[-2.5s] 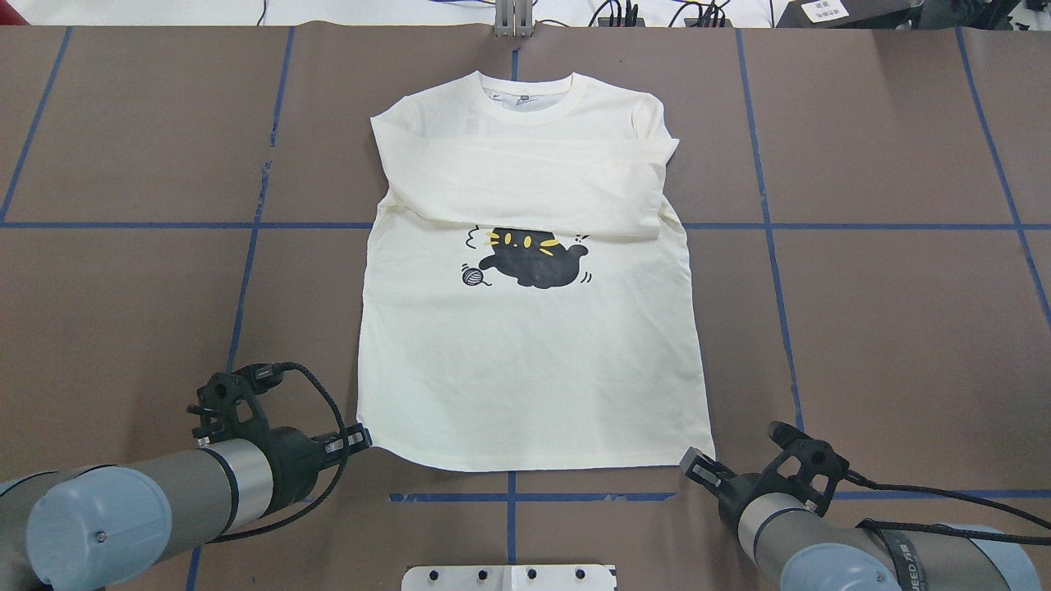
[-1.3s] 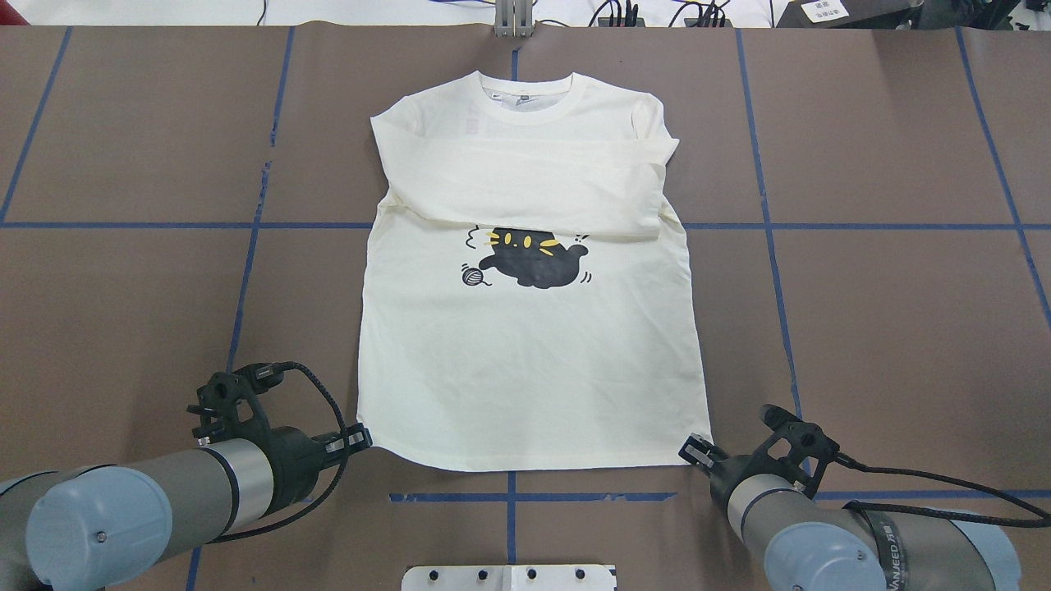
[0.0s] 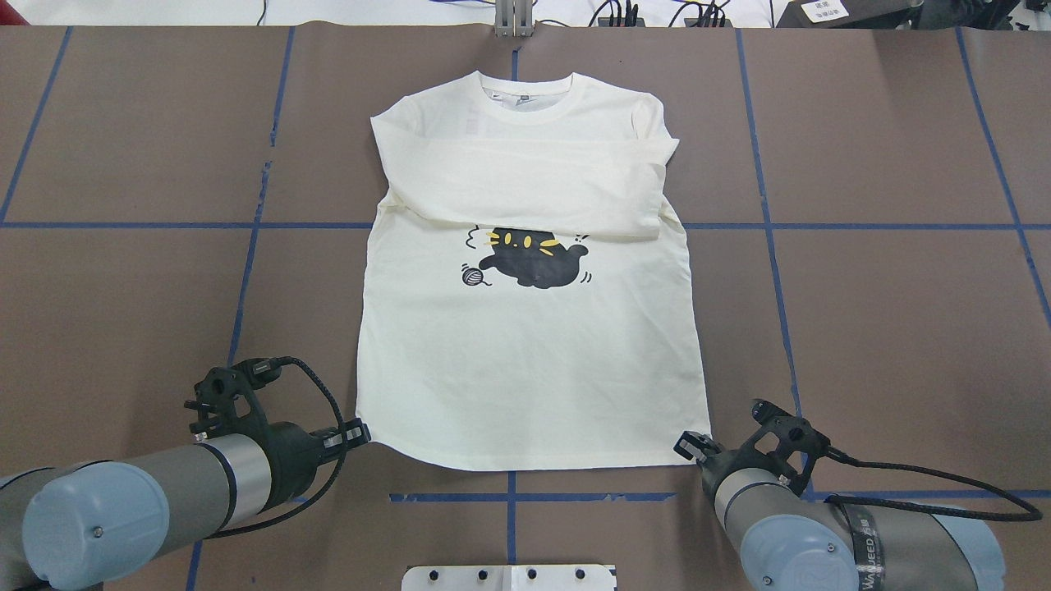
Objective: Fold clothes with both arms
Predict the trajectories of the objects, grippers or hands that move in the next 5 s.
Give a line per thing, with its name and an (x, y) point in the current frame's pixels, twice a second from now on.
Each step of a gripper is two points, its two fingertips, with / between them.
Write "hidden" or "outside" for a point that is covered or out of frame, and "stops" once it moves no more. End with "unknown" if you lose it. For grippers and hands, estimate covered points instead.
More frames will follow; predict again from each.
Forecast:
white T-shirt with cat print: (530, 279) (531, 281) (532, 306) (528, 361) (527, 306) (521, 282) (521, 280) (521, 276) stops
robot's left gripper: (365, 431)/(366, 430) (365, 431)/(365, 431) (336, 451)/(337, 451) (275, 466)/(275, 466) (294, 311)/(295, 311) (302, 223)/(303, 223) (340, 192)/(341, 192) (366, 178)/(366, 178) (363, 179)/(363, 179) (353, 178)/(378, 178) (312, 246)/(371, 248)
robot's right gripper: (702, 442)/(714, 449) (703, 440)/(705, 441) (749, 447)/(750, 448) (781, 438)/(783, 440) (762, 352)/(764, 353) (732, 235)/(733, 236) (695, 201)/(696, 202) (690, 206)/(691, 206) (678, 203)/(679, 204) (649, 189)/(684, 200) (645, 184)/(706, 194)

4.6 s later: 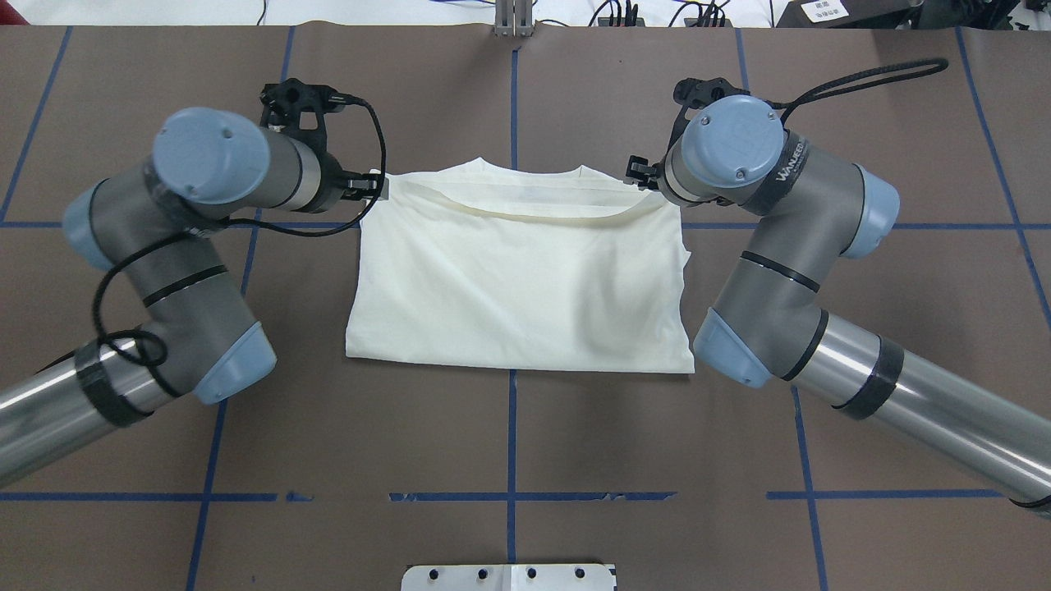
white T-shirt with cat print: (521, 271) (521, 271) (521, 271) (521, 271) (521, 271) (521, 271) (492, 261) (463, 250) (443, 223) (438, 215) (437, 213)
robot's left gripper: (340, 190)/(376, 192) (313, 269)/(370, 269) (337, 322)/(366, 318) (341, 339)/(368, 337) (346, 343)/(366, 341) (350, 342)/(358, 341) (336, 310)/(337, 310) (280, 210)/(280, 210) (315, 105)/(316, 105) (310, 92)/(325, 94) (292, 112)/(344, 119)
robot's right gripper: (645, 186)/(692, 196) (646, 184)/(707, 195) (646, 184)/(707, 194) (645, 183)/(706, 194) (646, 183)/(707, 194) (645, 182)/(706, 194) (644, 182)/(705, 194) (642, 181)/(703, 193) (637, 175)/(699, 188) (629, 183)/(691, 195) (572, 184)/(623, 199)

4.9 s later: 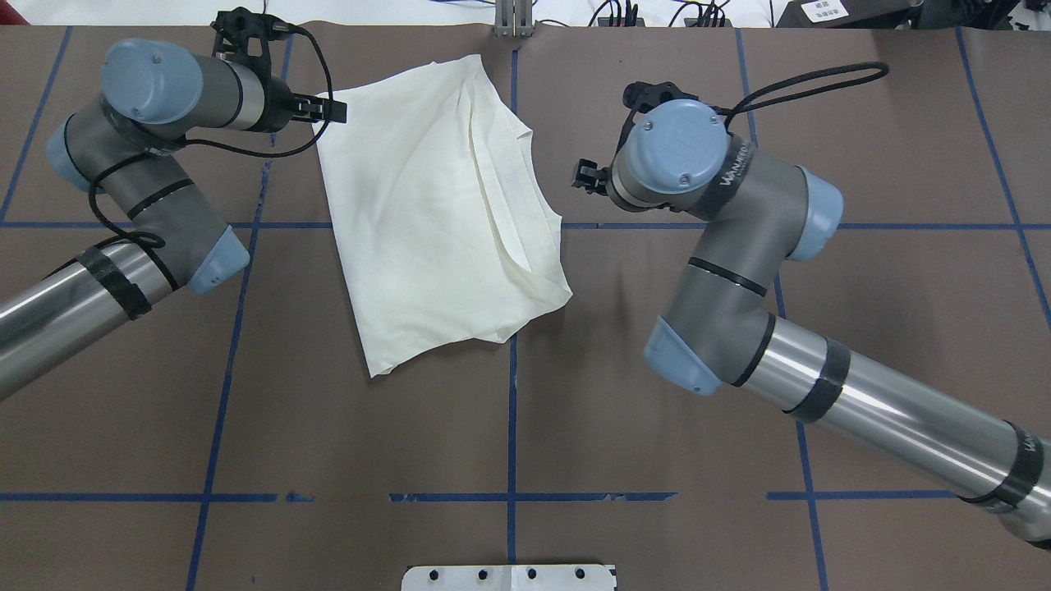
white T-shirt with cat print: (437, 213) (437, 213) (437, 213) (437, 213) (437, 214) (445, 217) (492, 247) stops
robot's left gripper: (293, 111)/(342, 117) (295, 120)/(347, 127) (295, 123)/(347, 130) (293, 125)/(346, 132) (293, 126)/(345, 133) (296, 128)/(347, 135) (297, 128)/(348, 135) (304, 129)/(356, 136) (338, 157)/(388, 170) (292, 176)/(348, 197) (264, 183)/(323, 211)
robot's right gripper: (584, 186)/(638, 201) (524, 190)/(570, 206) (527, 217)/(566, 228) (534, 225)/(568, 234) (547, 228)/(550, 229) (557, 230)/(558, 230) (599, 278)/(602, 279) (573, 287)/(618, 295) (547, 268)/(612, 274) (542, 252)/(608, 242) (554, 291)/(610, 262)

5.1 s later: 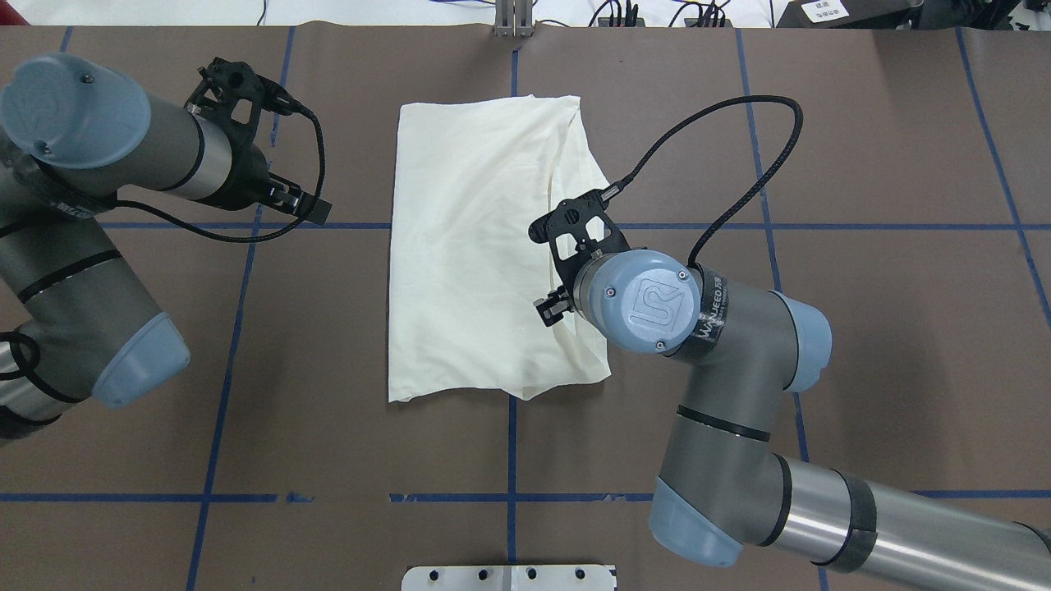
robot's left gripper: (264, 184)/(323, 211) (265, 184)/(324, 212) (265, 184)/(324, 212) (266, 184)/(325, 213) (269, 183)/(327, 211) (269, 183)/(328, 211) (271, 184)/(330, 211) (275, 187)/(336, 209) (316, 238)/(378, 240) (356, 320)/(398, 302) (382, 389)/(420, 367)
robot's right gripper: (555, 298)/(608, 269) (554, 333)/(594, 308) (564, 337)/(586, 323) (567, 343)/(584, 331) (573, 338)/(573, 338) (594, 337)/(594, 337) (621, 343)/(623, 342) (598, 316)/(638, 298) (608, 264)/(667, 262) (635, 248)/(688, 267) (638, 243)/(691, 264)

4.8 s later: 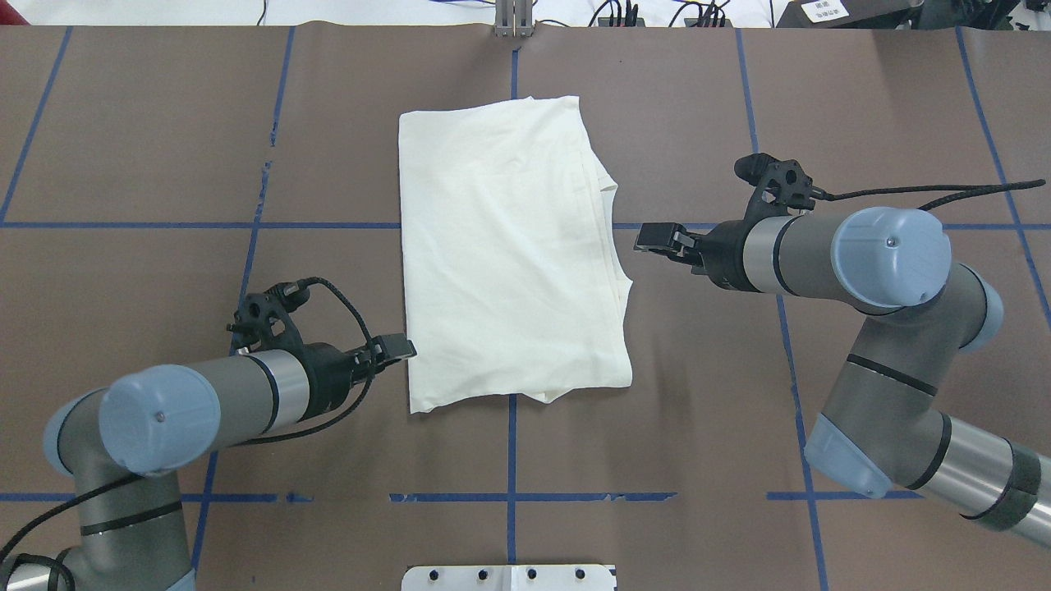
robot's left gripper: (371, 364)/(410, 343) (388, 401)/(422, 380) (398, 414)/(431, 394) (405, 411)/(437, 391) (410, 410)/(441, 391) (416, 408)/(442, 391) (428, 401)/(437, 396) (432, 399)/(434, 397) (435, 398)/(437, 397) stops
robot's right gripper: (638, 244)/(690, 265) (638, 242)/(691, 263) (639, 242)/(692, 263) (639, 242)/(691, 263) (639, 242)/(692, 263) (639, 242)/(692, 263) (639, 239)/(691, 260) (631, 243)/(683, 269) (610, 264)/(661, 292) (609, 283)/(657, 307) (612, 301)/(656, 321)

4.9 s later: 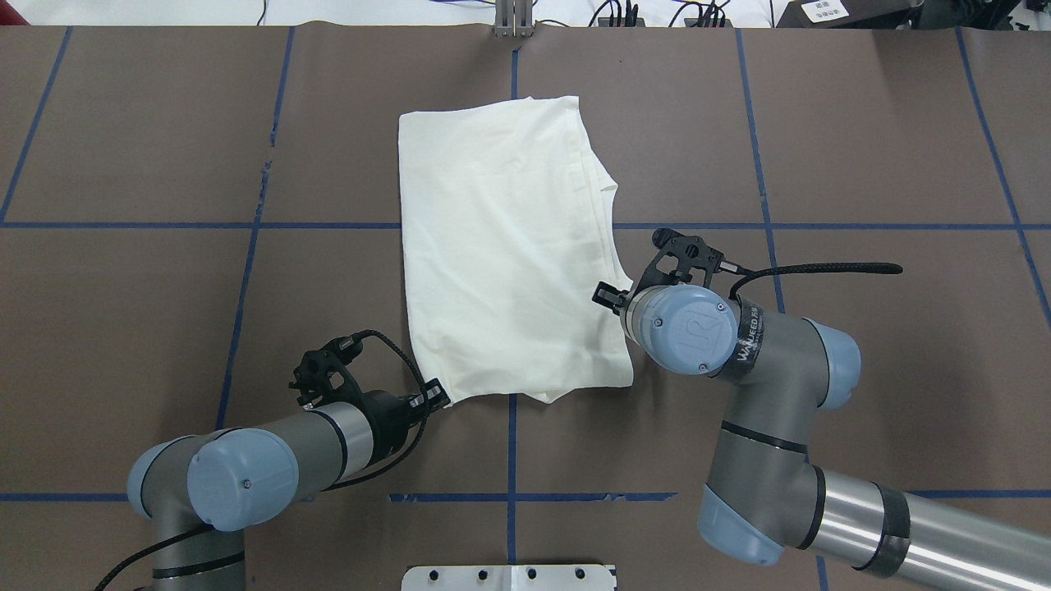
white T-shirt with cat print: (509, 254) (509, 254) (509, 254) (509, 254) (509, 254) (509, 254) (509, 254) (508, 256) (516, 302) (525, 351) (520, 325)
robot's left gripper: (443, 396)/(444, 395) (443, 396)/(445, 395) (442, 396)/(444, 395) (442, 397)/(444, 395) (444, 396)/(446, 395) (444, 396)/(446, 395) (445, 396)/(447, 395) (448, 395)/(450, 394) (422, 401)/(424, 399) (402, 413)/(405, 412) (411, 334)/(414, 333)
robot's right gripper: (611, 299)/(657, 320) (609, 304)/(649, 322) (604, 302)/(641, 318) (604, 304)/(640, 319) (604, 306)/(633, 318) (608, 312)/(621, 317) (612, 312)/(615, 313) (606, 305)/(607, 305) (609, 336)/(610, 337) (627, 365)/(629, 366) (623, 336)/(624, 336)

